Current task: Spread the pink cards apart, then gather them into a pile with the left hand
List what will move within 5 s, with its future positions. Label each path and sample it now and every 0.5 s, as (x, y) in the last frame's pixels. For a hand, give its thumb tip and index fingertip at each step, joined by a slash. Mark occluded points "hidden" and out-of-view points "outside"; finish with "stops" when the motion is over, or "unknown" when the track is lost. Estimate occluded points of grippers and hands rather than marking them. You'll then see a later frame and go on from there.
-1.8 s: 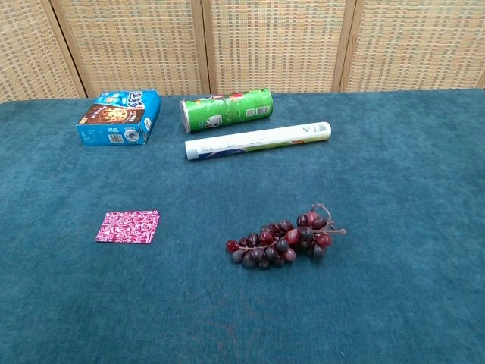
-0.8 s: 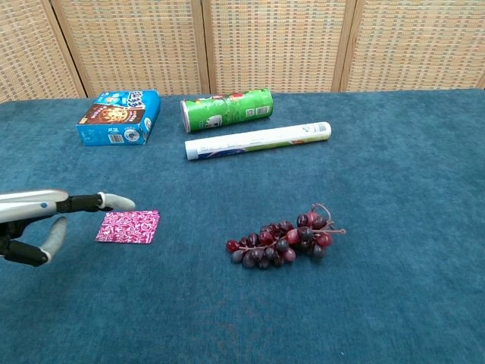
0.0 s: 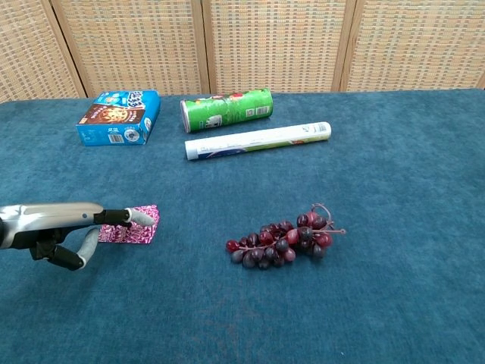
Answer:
pink patterned card: (130, 222) (110, 204) (90, 195) (83, 195) stops
pink patterned card: (129, 225) (129, 224) (129, 224) (130, 223) (132, 221) (156, 204) (173, 198) stops
left robot hand: (95, 230)/(153, 221) (80, 213)/(133, 206) (64, 197)/(120, 188) (74, 204)/(132, 195) (97, 227)/(154, 220) (129, 210)/(180, 205) (147, 199)/(189, 177) (118, 221)/(153, 171) (100, 242)/(132, 197) (107, 243)/(134, 205) (113, 245)/(137, 209)

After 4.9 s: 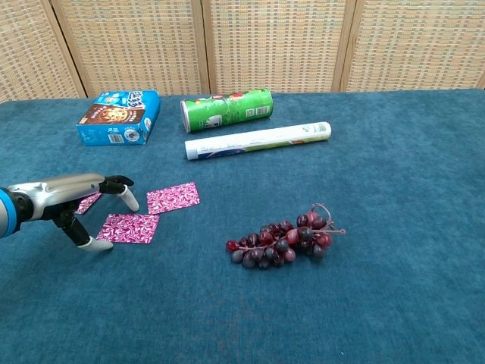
pink patterned card: (127, 228) (127, 228) (127, 228) (126, 226) (124, 222) (98, 196) (78, 179) (79, 177) (81, 185) (80, 196) (83, 190)
left robot hand: (112, 245)/(137, 209) (114, 245)/(137, 210) (116, 246)/(136, 211) (114, 242)/(134, 210) (112, 237)/(129, 206) (87, 209)/(99, 184) (70, 192)/(74, 172) (77, 185)/(75, 172) (83, 190)/(76, 180) (83, 199)/(74, 189) (86, 193)/(77, 184)

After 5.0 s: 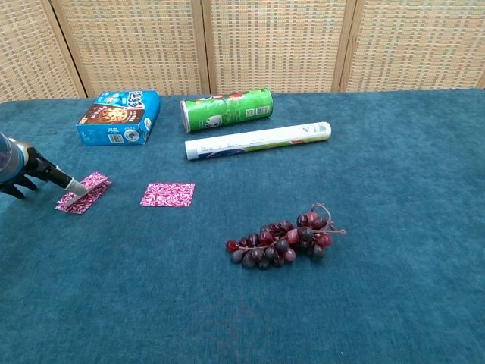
pink patterned card: (167, 194) (167, 194) (167, 194) (167, 194) (167, 194) (167, 195) (167, 195) (167, 196) (167, 195) (160, 190) (133, 176)
pink patterned card: (83, 190) (92, 195) stops
left robot hand: (86, 193)/(77, 184) (95, 187)/(80, 170) (107, 178)/(99, 145) (128, 190)/(135, 144) (147, 203)/(154, 163) (157, 209)/(162, 175) (163, 211)/(167, 181) (163, 210)/(166, 183) (162, 209)/(164, 183) (156, 203)/(156, 177) (130, 187)/(127, 167)

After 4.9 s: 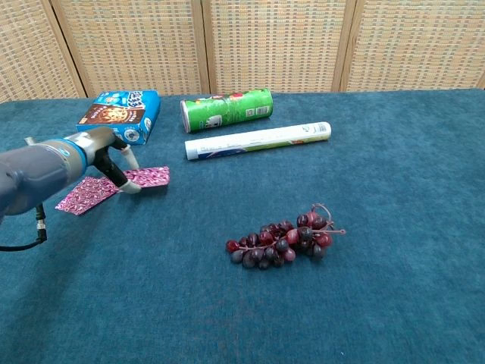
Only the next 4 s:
pink patterned card: (142, 178) (94, 168) (87, 181) (83, 190) (89, 187) stops
left robot hand: (139, 190)/(137, 168) (94, 177)/(86, 161) (89, 185)/(81, 174) (84, 192)/(77, 182) (92, 190)/(82, 180) (93, 189)/(83, 179) (92, 173)/(80, 163) (51, 128)/(39, 83) outside

